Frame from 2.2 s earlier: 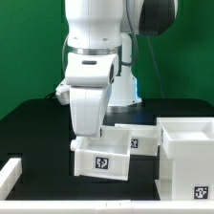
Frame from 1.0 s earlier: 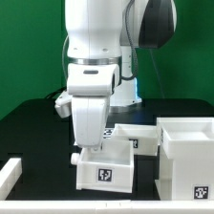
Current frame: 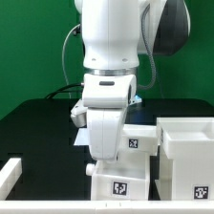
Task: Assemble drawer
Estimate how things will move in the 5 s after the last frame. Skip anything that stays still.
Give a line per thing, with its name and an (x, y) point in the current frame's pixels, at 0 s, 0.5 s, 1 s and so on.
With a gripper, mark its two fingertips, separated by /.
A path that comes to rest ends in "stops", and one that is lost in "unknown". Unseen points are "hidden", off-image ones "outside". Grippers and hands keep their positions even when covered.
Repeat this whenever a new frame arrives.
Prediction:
white drawer with round knob: (121, 179) (127, 180) (135, 180) (143, 181) (142, 181) (141, 181) (140, 182) (139, 182) (138, 182) (136, 183) (133, 182)
gripper: (111, 161)/(111, 160) (114, 162)/(114, 161) (122, 165)/(122, 164) (127, 165)/(127, 164) (127, 165)/(127, 164) (119, 167)/(119, 166) (121, 166)/(120, 165) (123, 166)/(123, 165) (128, 166)/(128, 165) (124, 166)/(124, 165) (118, 166)/(118, 165)

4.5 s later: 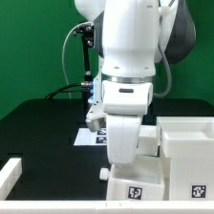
white drawer with round knob: (136, 183) (133, 182) (134, 180) (139, 181) (142, 181) (142, 182) (143, 181) (144, 180) (145, 181) (144, 179) (151, 182)
gripper: (124, 166)/(124, 165) (118, 166)/(118, 165) (120, 165)/(120, 164) (126, 163)/(126, 162) (126, 166)/(126, 165) (126, 166)/(126, 165) (126, 166)/(126, 165) (128, 165)/(128, 164) (128, 166)/(128, 165) (127, 164)/(127, 163) (135, 168)/(135, 167)

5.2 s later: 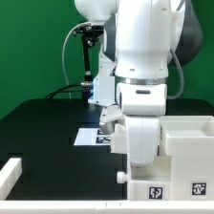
white drawer with round knob: (154, 183) (153, 183) (153, 184) (153, 184) (153, 184) (171, 184) (179, 184) (184, 184) (186, 184) stops
gripper: (136, 168)/(136, 167) (136, 168)/(136, 167) (130, 156)/(129, 142) (93, 174)/(97, 155) (99, 180)/(105, 159) (127, 180)/(133, 159) (142, 180)/(149, 159) (117, 172)/(126, 153) (116, 173)/(126, 154) (113, 139)/(130, 128) (114, 138)/(129, 127)

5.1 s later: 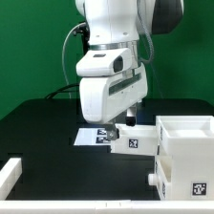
white drawer with round knob: (135, 139) (135, 139) (135, 139) (135, 139) (135, 139) (135, 139) (136, 139) (139, 138) (142, 137) (142, 136) (131, 133)
gripper: (114, 138)/(129, 127) (123, 126)/(146, 119) (130, 123)/(160, 118) (144, 120)/(176, 120) (149, 121)/(181, 120) (149, 129)/(178, 129) (148, 130)/(177, 130) (152, 138)/(180, 138) (155, 139)/(172, 139) (163, 139)/(164, 139) (146, 134)/(148, 133)

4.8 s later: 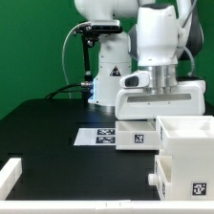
white drawer with round knob: (140, 135) (118, 130) (116, 131) (115, 132) (116, 135) (122, 137) (119, 141) (117, 146) (117, 151) (121, 152) (127, 154)
gripper: (160, 137)/(162, 137) (136, 130)/(138, 130) (127, 134)/(128, 133) (132, 133)/(133, 132) (133, 134)/(134, 133) (136, 134)/(137, 134) (125, 139)/(126, 138) (118, 140)/(118, 139) (114, 146)/(115, 145) (111, 147)/(111, 147) (114, 148)/(114, 147)

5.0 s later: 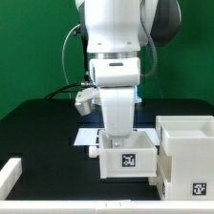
white drawer with round knob: (127, 154) (137, 154) (137, 156) (139, 157) (142, 157) (143, 156) (143, 156) (143, 156) (142, 155) (141, 154) (145, 155)
gripper: (114, 148)/(114, 147) (127, 148)/(126, 148) (128, 150)/(128, 149) (134, 150)/(134, 150) (133, 151)/(133, 150) (138, 150)/(138, 150) (136, 151)/(136, 150) (134, 150)/(134, 150) (135, 151)/(135, 150) (129, 149)/(129, 149) (131, 149)/(131, 149)

